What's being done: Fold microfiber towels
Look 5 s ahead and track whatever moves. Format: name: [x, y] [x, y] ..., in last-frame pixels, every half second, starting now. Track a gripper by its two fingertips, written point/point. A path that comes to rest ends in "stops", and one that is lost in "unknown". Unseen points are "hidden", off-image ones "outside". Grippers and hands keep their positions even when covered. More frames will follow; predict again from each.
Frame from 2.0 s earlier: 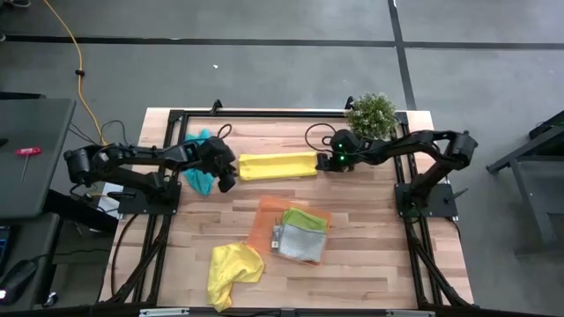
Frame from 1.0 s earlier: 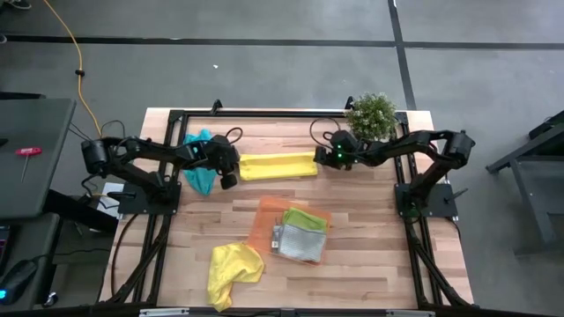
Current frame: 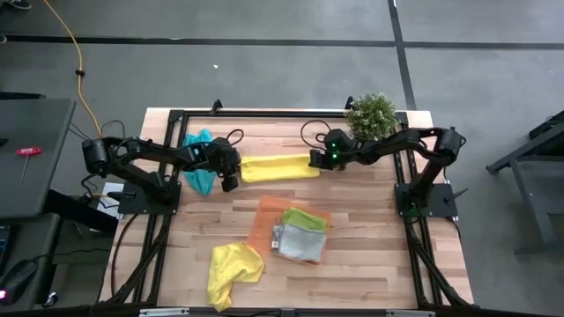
yellow microfiber towel: [279, 167] [294, 167] [299, 166] [291, 166] [287, 166] [287, 166] [287, 166] [284, 165] [281, 163] stops
robot's left gripper: [241, 170]/[241, 170] [256, 172]/[256, 172] [268, 171]/[268, 171] [268, 171]/[268, 171] [268, 171]/[268, 171] [268, 170]/[268, 170] [262, 149]/[262, 149] [279, 166]/[279, 166] [274, 166]/[274, 166] [267, 154]/[267, 154] [256, 154]/[256, 154]
robot's right gripper: [309, 166]/[313, 167] [330, 160]/[330, 160] [328, 165]/[328, 165] [301, 167]/[301, 167] [281, 167]/[281, 167] [275, 164]/[280, 164] [273, 153]/[280, 151] [304, 164]/[310, 158] [307, 173]/[309, 171] [301, 164]/[305, 163] [292, 167]/[302, 169]

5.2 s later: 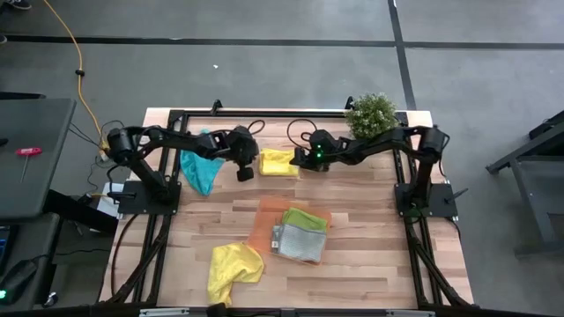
yellow microfiber towel: [279, 163] [279, 163] [281, 166] [290, 171] [289, 190] [284, 205] [274, 210] [276, 214] [286, 217] [296, 221] [301, 222]
robot's left gripper: [255, 159]/[255, 159] [262, 166]/[262, 166] [262, 168]/[262, 168] [253, 130]/[253, 130] [246, 119]/[246, 119] stops
robot's right gripper: [290, 165]/[299, 168] [289, 164]/[298, 169] [291, 167]/[295, 169] [300, 161]/[301, 161] [296, 190]/[296, 190] [291, 208]/[291, 208] [273, 205]/[273, 205] [295, 223]/[295, 223] [316, 223]/[316, 223] [315, 222]/[320, 224] [306, 213]/[314, 210]

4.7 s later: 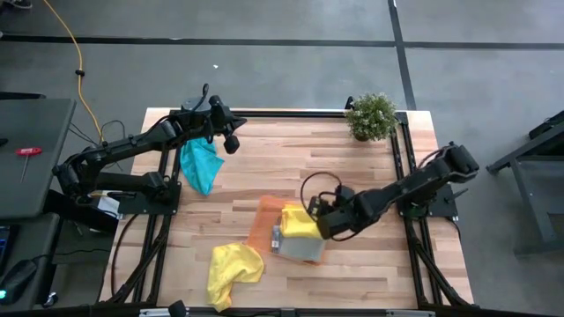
robot's left gripper: [246, 121]/[246, 121] [246, 121]/[246, 121] [246, 122]/[246, 122] [245, 124]/[245, 124] [245, 123]/[245, 123] [245, 123]/[245, 123] [245, 124]/[245, 124] [244, 124]/[244, 124] [239, 143]/[239, 143] [221, 144]/[225, 149] [216, 159]/[222, 166]
robot's right gripper: [318, 210]/[327, 214] [302, 224]/[303, 222] [295, 228]/[295, 228] [292, 216]/[292, 216] [297, 224]/[297, 224] [312, 225]/[312, 225] [313, 231]/[313, 231] [306, 185]/[306, 185] [305, 161]/[305, 161] [307, 150]/[307, 150] [309, 145]/[309, 145]

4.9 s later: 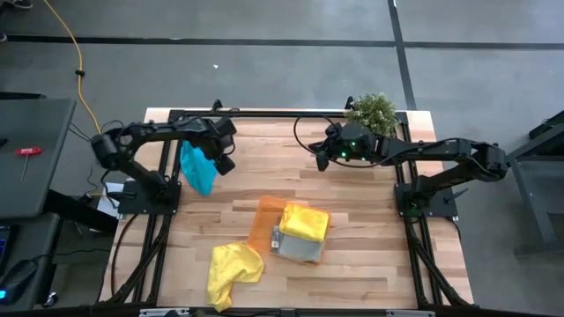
teal microfiber towel: [200, 162] [200, 162] [203, 161] [252, 145] [290, 136] [283, 150] [279, 158] [279, 158] [279, 158] [277, 157] [274, 155]
robot's left gripper: [216, 158]/[222, 165] [219, 157]/[223, 164] [229, 157]/[229, 157] [276, 109]/[276, 109] [266, 122]/[266, 122] [250, 148]/[250, 148] [250, 148]/[250, 148] [252, 146]/[252, 146] [252, 146]/[252, 146] [251, 126]/[251, 126] [252, 135]/[252, 135]
robot's right gripper: [308, 147]/[308, 147] [309, 144]/[309, 144] [309, 144]/[309, 144] [309, 144]/[309, 144] [309, 145]/[309, 145] [299, 164]/[303, 158] [297, 153]/[303, 146] [299, 156]/[302, 152] [298, 157]/[298, 156] [302, 144]/[302, 144] [290, 157]/[293, 152]

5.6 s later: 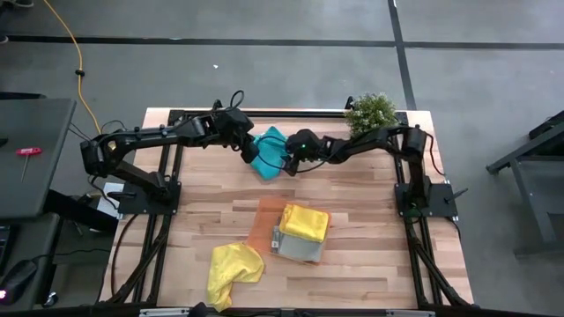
teal microfiber towel: [270, 153] [270, 153] [270, 153] [268, 151] [275, 116] [275, 91] [275, 109] [272, 141] [262, 148] [239, 117] [228, 96]
robot's left gripper: [254, 139]/[254, 139] [255, 138]/[255, 138] [255, 138]/[255, 138] [250, 130]/[250, 130] [237, 96]/[237, 96] [230, 63]/[230, 63] [238, 103]/[238, 103] [236, 161]/[236, 161] [241, 153]/[241, 153] [229, 58]/[229, 58] [236, 73]/[236, 73]
robot's right gripper: [281, 158]/[285, 150] [282, 155]/[284, 151] [282, 154]/[284, 152] [282, 140]/[282, 140] [310, 103]/[310, 103] [316, 74]/[316, 74] [311, 111]/[311, 111] [310, 168]/[310, 168] [307, 150]/[307, 150] [326, 50]/[326, 50] [320, 73]/[320, 73]

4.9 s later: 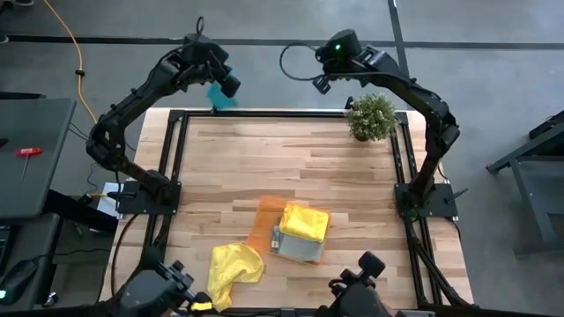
teal microfiber towel: [221, 92] [257, 113] [268, 129] [265, 139] [264, 141] [263, 141] [262, 140] [265, 135] [273, 119] [278, 103] [276, 99]
robot's left gripper: [232, 70]/[232, 70] [255, 81]/[255, 81] [262, 98]/[262, 98] [268, 107]/[268, 107] [269, 112]/[269, 112] [269, 112]/[269, 112] [269, 112]/[269, 112] [269, 112]/[269, 112] [253, 85]/[253, 85] [249, 55]/[249, 55] [245, 77]/[245, 77]
robot's right gripper: [323, 68]/[323, 68] [313, 91]/[313, 91] [298, 131]/[298, 131] [285, 140]/[287, 135] [285, 140]/[287, 131] [281, 139]/[284, 132] [282, 138]/[283, 136] [284, 138]/[284, 138] [302, 109]/[302, 109] [315, 59]/[315, 59] [312, 80]/[312, 80]

